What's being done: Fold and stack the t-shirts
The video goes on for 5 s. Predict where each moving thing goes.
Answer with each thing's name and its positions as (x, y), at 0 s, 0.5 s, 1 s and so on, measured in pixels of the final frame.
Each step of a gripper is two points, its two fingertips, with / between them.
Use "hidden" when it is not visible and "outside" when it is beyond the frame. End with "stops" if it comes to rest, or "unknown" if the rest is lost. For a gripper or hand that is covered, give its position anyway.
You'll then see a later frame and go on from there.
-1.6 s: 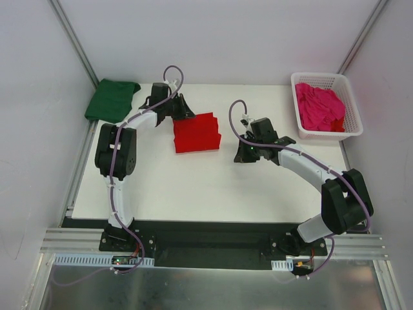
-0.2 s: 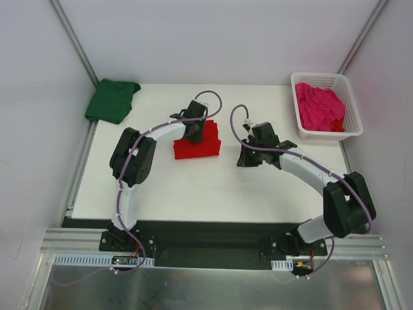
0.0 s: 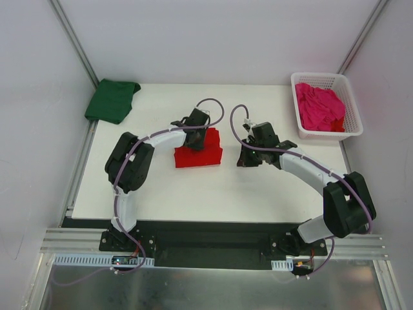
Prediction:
folded red t-shirt: (198, 149) (198, 161) (199, 174) (198, 180) (197, 179) (196, 179) (196, 178) (195, 178) (192, 178) (189, 182) (190, 186)
robot's left gripper: (199, 149)/(199, 149) (201, 170)/(201, 170) (198, 176)/(199, 176) (199, 167)/(199, 168) (194, 169)/(195, 169) (193, 167)/(194, 167) (192, 159)/(192, 159) (190, 161)/(191, 161) (184, 163)/(184, 163) (178, 174)/(178, 174) (179, 186)/(179, 186)
robot's right gripper: (238, 164)/(238, 164) (238, 164)/(238, 164) (241, 163)/(241, 163) (241, 172)/(241, 172) (231, 199)/(231, 199) (222, 205)/(222, 205) (217, 201)/(217, 201) (217, 202)/(217, 202) (217, 193)/(217, 193) (218, 185)/(218, 185) (217, 177)/(217, 177)

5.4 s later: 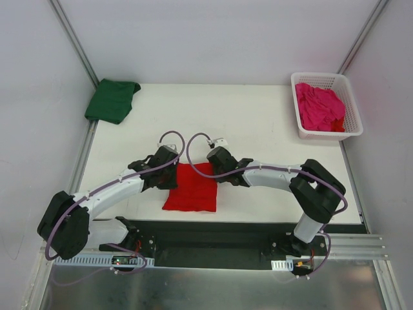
folded red t-shirt: (192, 187) (192, 187) (192, 187) (192, 187) (192, 187) (192, 187) (193, 187) (193, 187) (194, 186) (194, 185) (198, 175)
robot's left gripper: (176, 186)/(176, 186) (152, 172)/(170, 169) (161, 191)/(176, 186) (162, 189)/(176, 184) (168, 187)/(178, 179) (170, 184)/(179, 176) (173, 185)/(183, 178) (176, 186)/(185, 180) (177, 186)/(186, 180) (182, 183)/(190, 177) (186, 178)/(194, 172)
robot's right gripper: (218, 175)/(218, 175) (225, 174)/(225, 173) (225, 174)/(226, 174) (224, 174)/(225, 174) (224, 176)/(225, 175) (222, 177)/(224, 176) (218, 178)/(220, 178) (214, 181)/(215, 181) (206, 193)/(207, 193) (205, 193)/(206, 192) (209, 179)/(210, 178)

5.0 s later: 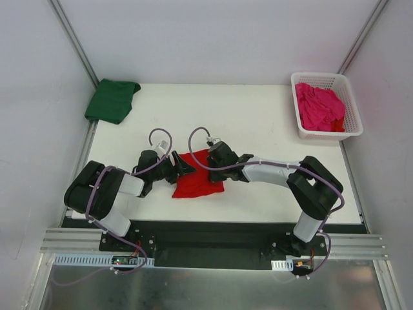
folded red t-shirt: (198, 174) (199, 172) (199, 172) (199, 172) (199, 173) (200, 173) (201, 171) (202, 166) (203, 160) (201, 141) (170, 113)
robot's left gripper: (186, 178)/(194, 172) (184, 176)/(195, 170) (179, 180)/(190, 173) (183, 176)/(193, 169) (187, 175)/(197, 170) (192, 178)/(198, 176) (196, 180)/(197, 180) (194, 186)/(195, 185) (197, 175)/(198, 175) (206, 139)/(207, 139) (173, 111)/(174, 111)
robot's right gripper: (209, 178)/(210, 178) (211, 176)/(211, 176) (210, 176)/(211, 176) (210, 176)/(211, 176) (210, 176)/(211, 176) (210, 176)/(211, 176) (208, 177)/(213, 176) (219, 156)/(236, 153) (232, 168)/(250, 165) (232, 172)/(250, 169) (231, 174)/(249, 171)

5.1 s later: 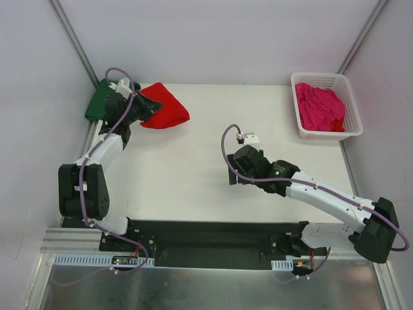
folded red t-shirt: (162, 107) (134, 85) (116, 82) (108, 90) (107, 91) (109, 93) (111, 97) stops
robot's left gripper: (162, 104)/(162, 104) (132, 81)/(132, 80) (113, 75)/(113, 74) (100, 81)/(100, 81) (103, 85)/(103, 84) (102, 84)/(102, 83) (106, 93)/(106, 85) (110, 103)/(109, 89) (105, 100)/(104, 85) (107, 106)/(107, 91) (109, 114)/(111, 99)
robot's right gripper: (231, 175)/(249, 172) (231, 181)/(249, 177) (228, 184)/(245, 180) (227, 185)/(243, 181) (225, 184)/(242, 181) (226, 183)/(243, 180) (226, 183)/(243, 180) (226, 182)/(243, 179) (229, 181)/(247, 179) (230, 180)/(248, 178) (232, 182)/(250, 180)

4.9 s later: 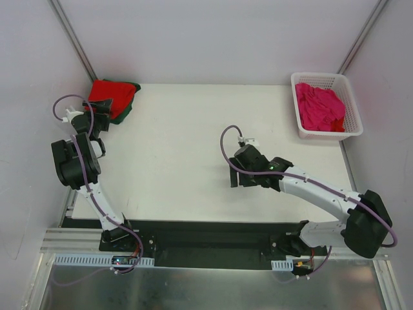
robot's left gripper: (109, 113)/(110, 98) (115, 117)/(117, 102) (113, 83)/(113, 83) (125, 83)/(125, 83) (129, 100)/(129, 100) (130, 105)/(130, 105) (126, 89)/(126, 89) (117, 74)/(117, 74) (114, 88)/(114, 88) (126, 95)/(126, 95) (147, 117)/(147, 117)

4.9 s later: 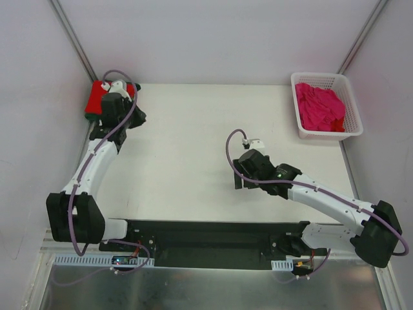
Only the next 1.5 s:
robot's left gripper: (145, 114)/(145, 114) (139, 150)/(157, 144) (135, 164)/(156, 157) (134, 166)/(155, 159)
robot's right gripper: (237, 180)/(255, 178) (242, 179)/(261, 175) (246, 177)/(269, 173) (248, 178)/(271, 174)

